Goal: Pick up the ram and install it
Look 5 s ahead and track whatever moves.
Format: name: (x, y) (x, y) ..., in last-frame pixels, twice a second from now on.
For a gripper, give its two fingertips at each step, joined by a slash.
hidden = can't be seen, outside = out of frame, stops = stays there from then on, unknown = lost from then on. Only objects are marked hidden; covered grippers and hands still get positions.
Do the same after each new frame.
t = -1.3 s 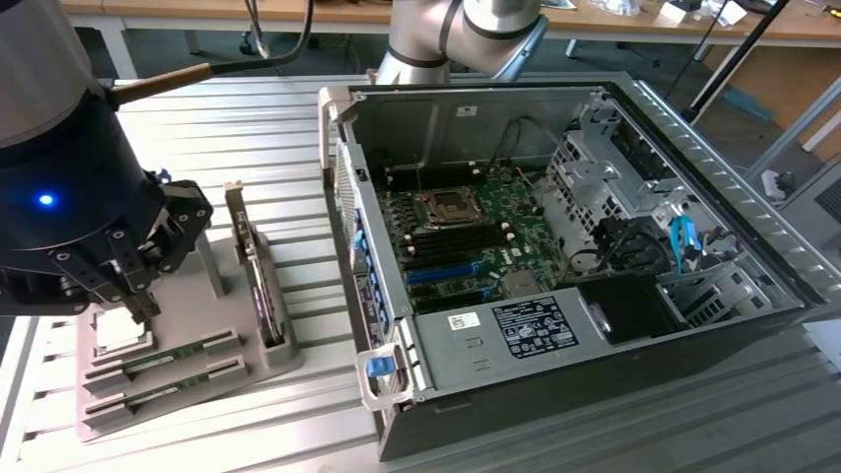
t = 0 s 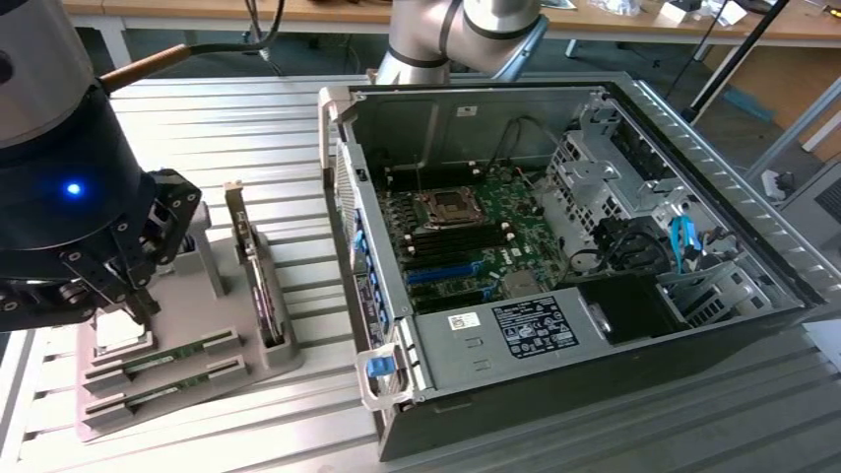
gripper: (143, 305)/(143, 305) (142, 305)/(141, 306) (140, 306)/(139, 307) (138, 307)/(138, 308) (137, 309)/(136, 309) (135, 310)/(135, 311) (135, 311)/(134, 312) (134, 312)/(134, 313) (134, 314)/(134, 315) (134, 314)/(134, 315) (135, 306)/(132, 323)

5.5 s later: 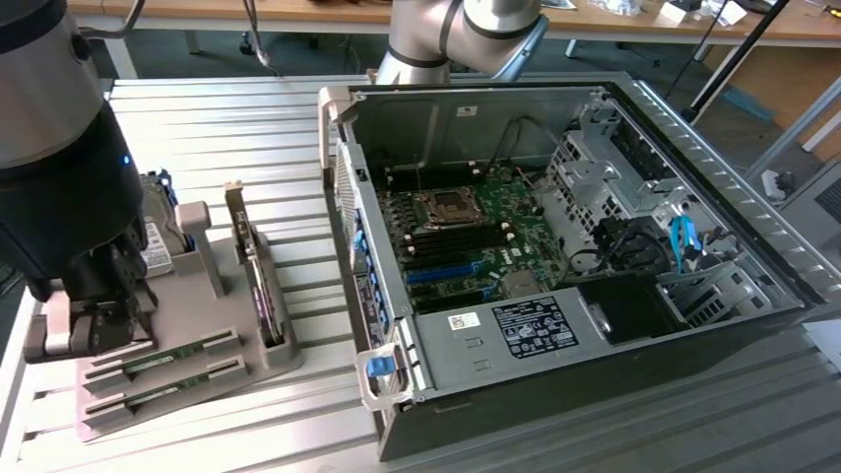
gripper: (139, 306)/(135, 332) (143, 312)/(139, 337) (148, 318)/(145, 343) (152, 324)/(150, 348) (156, 330)/(154, 354) (161, 336)/(159, 360) (165, 342)/(164, 366) (169, 347)/(168, 370) (172, 352)/(172, 374) (175, 356)/(175, 378) (177, 361)/(179, 383)

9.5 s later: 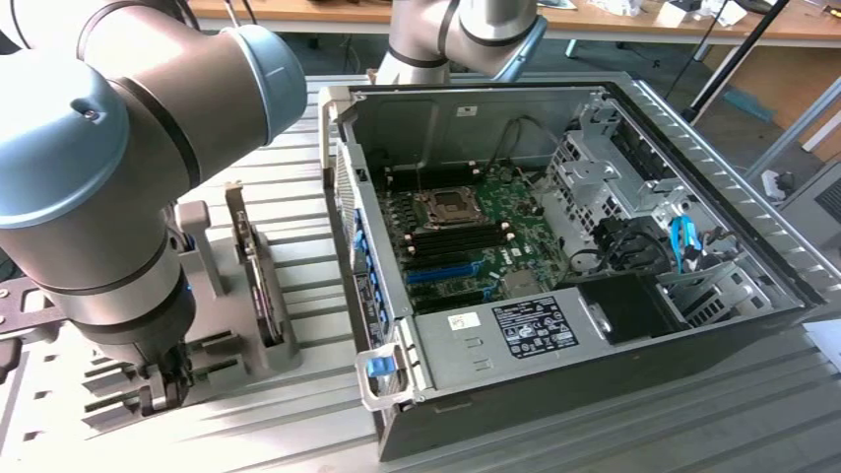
green RAM stick: (164, 389) (164, 388) (163, 386) (163, 385) (162, 384) (161, 381) (157, 375) (153, 369) (146, 361) (135, 352) (124, 342)
gripper: (181, 366)/(182, 380) (181, 372)/(182, 374) (181, 372)/(182, 374) (181, 372)/(182, 374) (181, 371)/(181, 374) (178, 368)/(179, 371) (175, 364)/(176, 367) (171, 359)/(171, 361) (166, 352)/(167, 355) (158, 342)/(159, 345) (149, 331)/(150, 334)

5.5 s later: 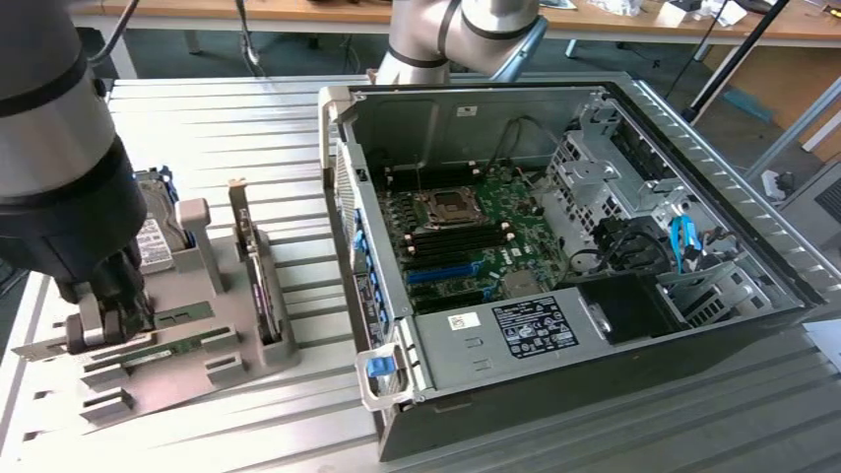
green RAM stick: (113, 331) (104, 320) (95, 308) (88, 298) (81, 288) (76, 282) (72, 276) (72, 273) (96, 269) (129, 264) (166, 259)
gripper: (138, 316)/(138, 320) (130, 305)/(130, 308) (122, 295)/(122, 298) (112, 282)/(112, 286) (106, 274)/(106, 277) (97, 263)/(97, 267) (92, 256)/(92, 260) (92, 256)/(92, 260) (123, 252)/(123, 256) (160, 247)/(161, 251) (199, 242)/(200, 246)

